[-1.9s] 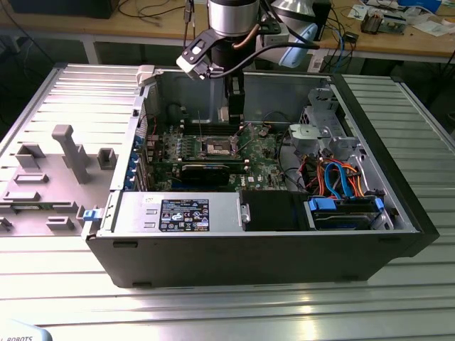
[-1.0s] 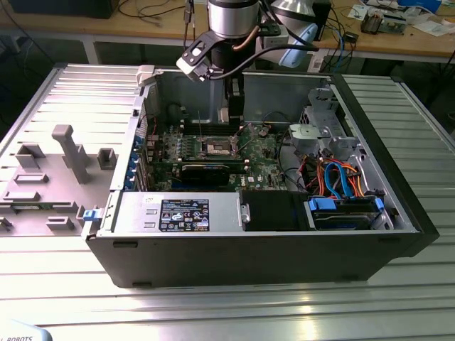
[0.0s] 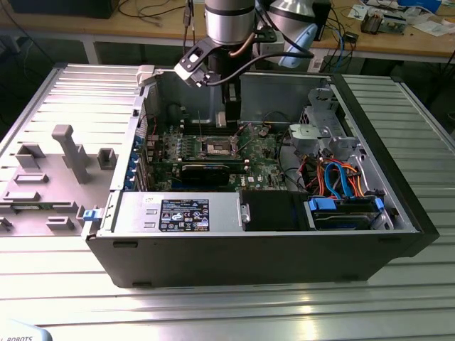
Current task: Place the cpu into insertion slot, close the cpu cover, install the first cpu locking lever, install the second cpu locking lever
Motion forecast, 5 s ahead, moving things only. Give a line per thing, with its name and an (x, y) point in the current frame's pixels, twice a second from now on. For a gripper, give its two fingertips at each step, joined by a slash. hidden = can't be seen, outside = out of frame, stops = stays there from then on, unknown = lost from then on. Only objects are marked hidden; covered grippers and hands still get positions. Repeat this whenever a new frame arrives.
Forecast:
silver CPU chip: (228, 120) (225, 124) (223, 126) (223, 128) (223, 129) (223, 130) (222, 133) (221, 136) (221, 139) (220, 142) (219, 143)
gripper: (232, 127)/(230, 113) (227, 132)/(226, 119) (226, 133)/(225, 120) (226, 134)/(225, 120) (226, 134)/(225, 120) (226, 136)/(225, 123) (225, 140)/(224, 126) (225, 143)/(223, 129) (223, 146)/(222, 132) (222, 149)/(221, 135) (222, 151)/(221, 137)

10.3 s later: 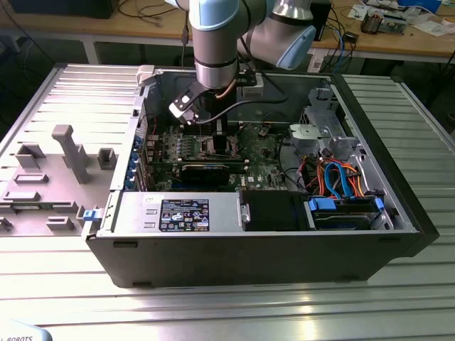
gripper: (220, 154)/(220, 141) (220, 155)/(220, 142) (221, 155)/(220, 142) (220, 156)/(220, 140) (220, 155)/(220, 140) (221, 154)/(220, 139) (221, 151)/(220, 136) (221, 146)/(220, 136) (220, 142)/(219, 138) stops

